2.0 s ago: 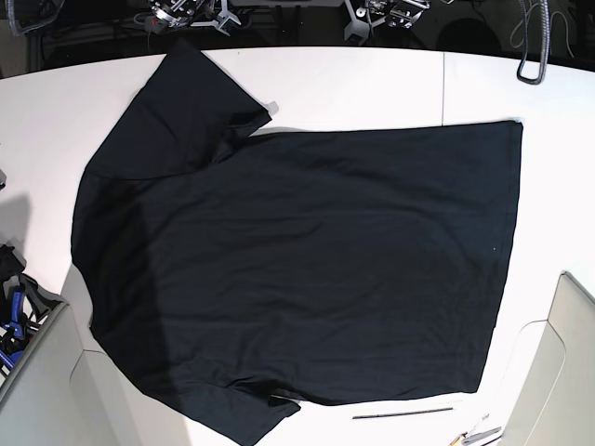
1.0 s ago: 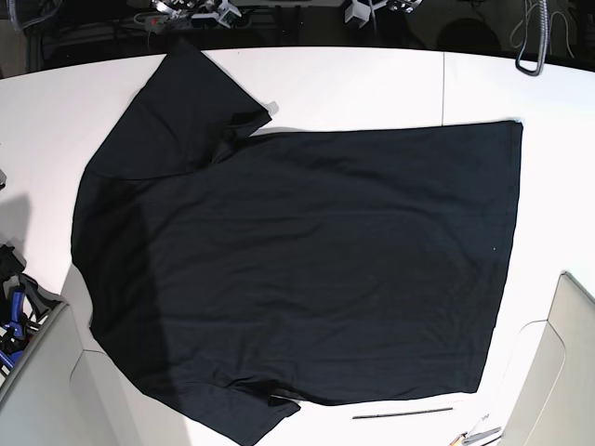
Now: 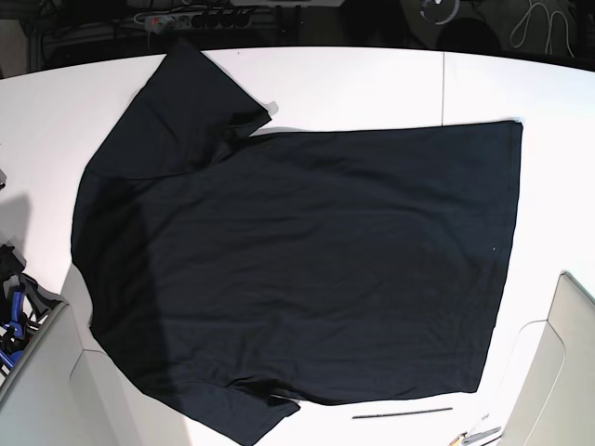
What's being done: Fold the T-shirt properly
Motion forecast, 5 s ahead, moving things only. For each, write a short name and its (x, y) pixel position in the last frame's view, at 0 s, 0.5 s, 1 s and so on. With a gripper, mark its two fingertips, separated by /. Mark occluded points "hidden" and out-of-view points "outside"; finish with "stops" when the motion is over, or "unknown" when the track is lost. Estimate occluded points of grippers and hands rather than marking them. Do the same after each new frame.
black T-shirt: (284, 255) (284, 255) (284, 255) (284, 255) (284, 255) (284, 255) (284, 255) (285, 260) (287, 275) (289, 300) (290, 314)
robot's left gripper: outside (462, 10)/(452, 7) (501, 79)/(483, 75) (510, 94)/(477, 86) (522, 126)/(486, 119) (531, 139)/(503, 139) (503, 137)/(475, 134) (497, 138)/(494, 138) (522, 184)/(519, 184) (502, 244)/(499, 244) (502, 281)/(499, 281)
robot's right gripper: outside outside (153, 42)/(152, 43) (131, 101)/(106, 106) (138, 94)/(113, 96) (162, 98)/(138, 98) (184, 98)/(160, 98) (167, 95)/(166, 95) (118, 160)/(117, 160) (112, 244)/(112, 244) (129, 309)/(128, 309)

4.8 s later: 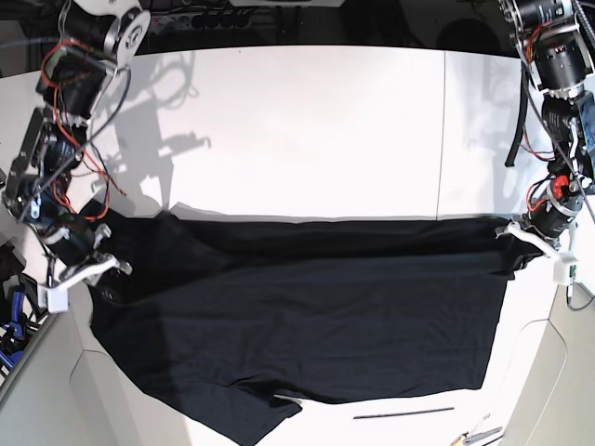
black T-shirt: (290, 312) (290, 316) (289, 315) (288, 315) (288, 315) (291, 313) (293, 300) (282, 244) (274, 217) (275, 211) (275, 211)
robot's left gripper: (499, 271)/(497, 271) (499, 264)/(488, 265) (520, 248)/(502, 253) (510, 238)/(490, 246) (502, 244)/(477, 252) (487, 244)/(485, 245) (489, 226)/(487, 226) (511, 187)/(509, 186) (502, 155)/(500, 154) (525, 156)/(504, 154) (557, 190)/(536, 191)
robot's right gripper: (121, 288)/(121, 288) (145, 303)/(128, 298) (114, 258)/(90, 247) (67, 225)/(47, 209) (94, 246)/(73, 231) (105, 242)/(104, 242) (103, 215)/(102, 214) (72, 153)/(71, 152) (58, 120)/(58, 119) (48, 135)/(33, 128) (5, 230)/outside

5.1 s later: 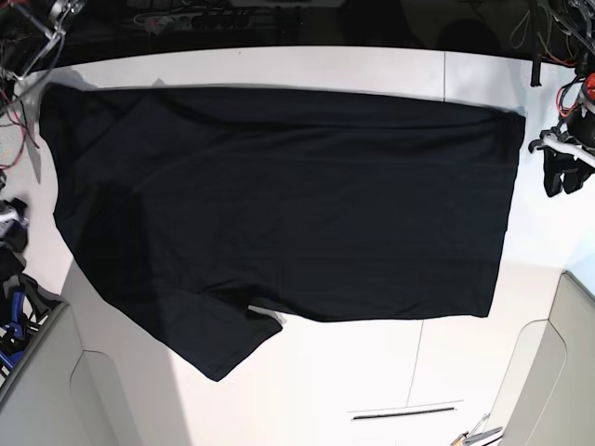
black T-shirt: (275, 211) (275, 211) (275, 211) (275, 211) (275, 210) (274, 210) (274, 209) (273, 197) (269, 173) (268, 166) (268, 165)
robot's left gripper: (558, 197)/(538, 198) (564, 200)/(538, 201) (548, 231)/(525, 235) (505, 276)/(483, 281) (483, 286)/(462, 292) (466, 288)/(451, 292) (463, 288)/(461, 288) (479, 295)/(477, 295) (484, 215)/(482, 214) (468, 195)/(466, 194) (470, 195)/(468, 194)
robot's right gripper: (21, 241)/(5, 232) (74, 277)/(58, 267) (85, 267)/(70, 259) (85, 268)/(70, 259) (99, 272)/(84, 264) (110, 275)/(95, 266) (102, 274)/(101, 274) (79, 272)/(77, 272) (66, 219)/(65, 219) (78, 191)/(65, 187) (56, 255)/(43, 249)

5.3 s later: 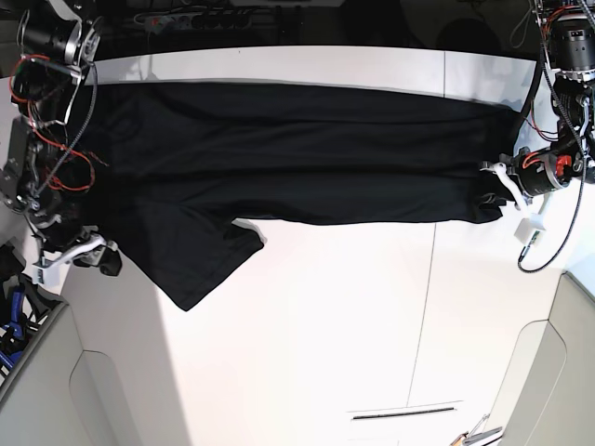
black T-shirt: (268, 164) (269, 163) (270, 159) (272, 151) (274, 148) stops
robot's left gripper: (470, 195)/(468, 195) (469, 195)/(468, 195) (473, 199)/(471, 198) (486, 184)/(485, 183) (484, 166)/(483, 165) (501, 179)/(488, 171) (532, 196)/(513, 187) (529, 175)/(502, 165) (525, 157)/(495, 150) (527, 157)/(496, 149) (504, 150)/(474, 140)
robot's right gripper: (114, 265)/(90, 259) (191, 269)/(167, 265) (165, 273)/(164, 273) (104, 217)/(103, 217) (119, 159)/(117, 159) (99, 155)/(83, 153) (47, 159)/(36, 154) (83, 177)/(83, 177) (114, 178)/(114, 178) stops

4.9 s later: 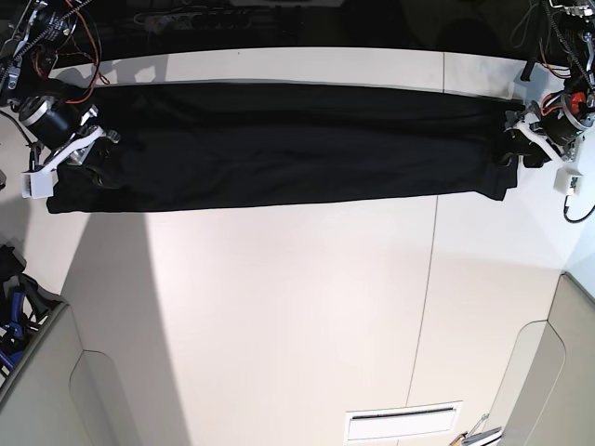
black T-shirt: (274, 147) (273, 147) (278, 150) (299, 163) (308, 169) (289, 166) (273, 163) stops
robot's left gripper: (511, 154)/(480, 145) (482, 138)/(470, 134) (483, 150)/(480, 149) (539, 215)/(535, 214) (482, 221)/(478, 218) (368, 190)/(365, 187) (327, 192)/(302, 170) (309, 179)/(285, 156) (315, 185)/(291, 161) (317, 184)/(293, 160) (320, 182)/(295, 158)
robot's right gripper: (114, 177)/(114, 177) (114, 177)/(114, 177) (107, 182)/(107, 182) (69, 178)/(69, 178) (68, 178)/(68, 178) (68, 175)/(68, 175) (88, 163)/(70, 158) (126, 158)/(109, 155) (166, 176)/(166, 176) (188, 154)/(187, 154) (141, 189)/(140, 189)

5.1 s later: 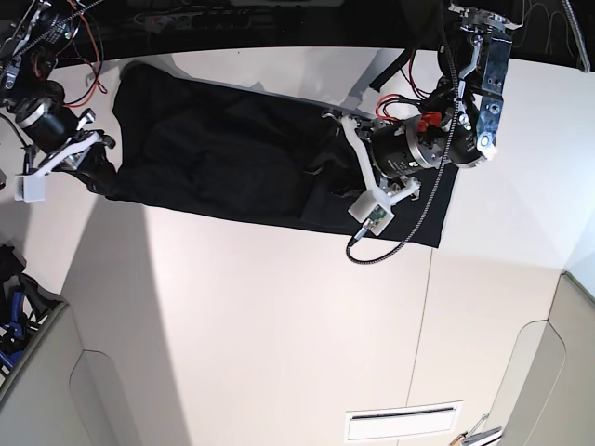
black T-shirt: (273, 163) (273, 163) (273, 163) (283, 166) (256, 170) (170, 187) (213, 208) (254, 213) (262, 208) stops
robot's left gripper: (320, 181)/(296, 157) (320, 182)/(296, 158) (320, 183)/(295, 159) (320, 183)/(295, 159) (316, 200)/(290, 173) (387, 212)/(359, 195) (344, 179)/(319, 166) (326, 173)/(302, 159) (407, 180)/(392, 175) (305, 165)/(301, 161) (267, 163)/(263, 160)
robot's right gripper: (105, 183)/(104, 183) (98, 139)/(81, 131) (152, 146)/(137, 140) (192, 152)/(179, 150) (159, 164)/(158, 164) (48, 187)/(47, 187) (144, 256)/(142, 256) (314, 205)/(281, 226) (337, 226)/(303, 251) (226, 311)/(226, 311) (226, 273)/(226, 273)

